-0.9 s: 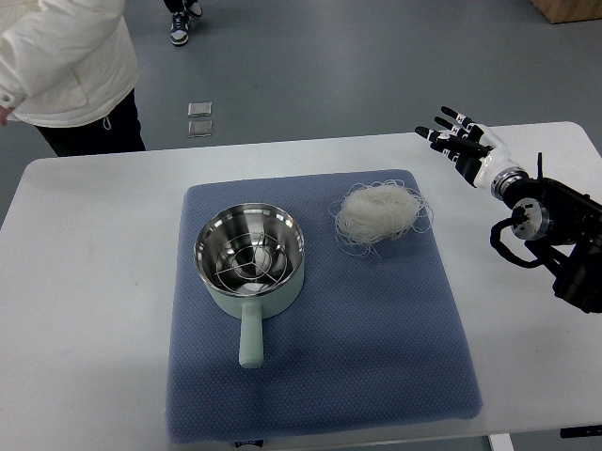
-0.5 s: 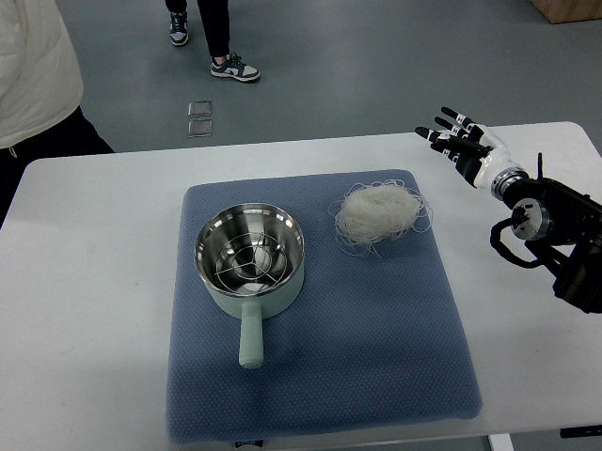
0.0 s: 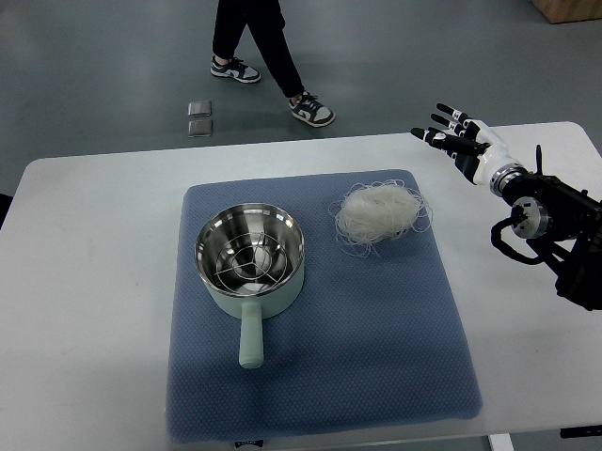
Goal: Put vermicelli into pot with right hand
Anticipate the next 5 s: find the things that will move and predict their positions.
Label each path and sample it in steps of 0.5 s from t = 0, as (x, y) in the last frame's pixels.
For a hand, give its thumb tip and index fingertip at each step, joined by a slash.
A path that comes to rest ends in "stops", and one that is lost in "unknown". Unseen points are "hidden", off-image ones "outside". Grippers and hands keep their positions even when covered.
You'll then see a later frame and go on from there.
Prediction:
white vermicelli bundle: (378, 213) (378, 213) (378, 213) (378, 213) (377, 213) (375, 213) (337, 172) (295, 143) (271, 199) (254, 249) (257, 253)
right robot hand: (412, 132)/(438, 106) (388, 145)/(402, 98) (391, 182)/(377, 137) (393, 219)/(352, 176) (393, 232)/(350, 192) (393, 225)/(359, 193) (356, 180)/(322, 147) (314, 147)/(275, 110) (288, 192)/(239, 153) (271, 226)/(213, 183) (321, 185)/(292, 146)

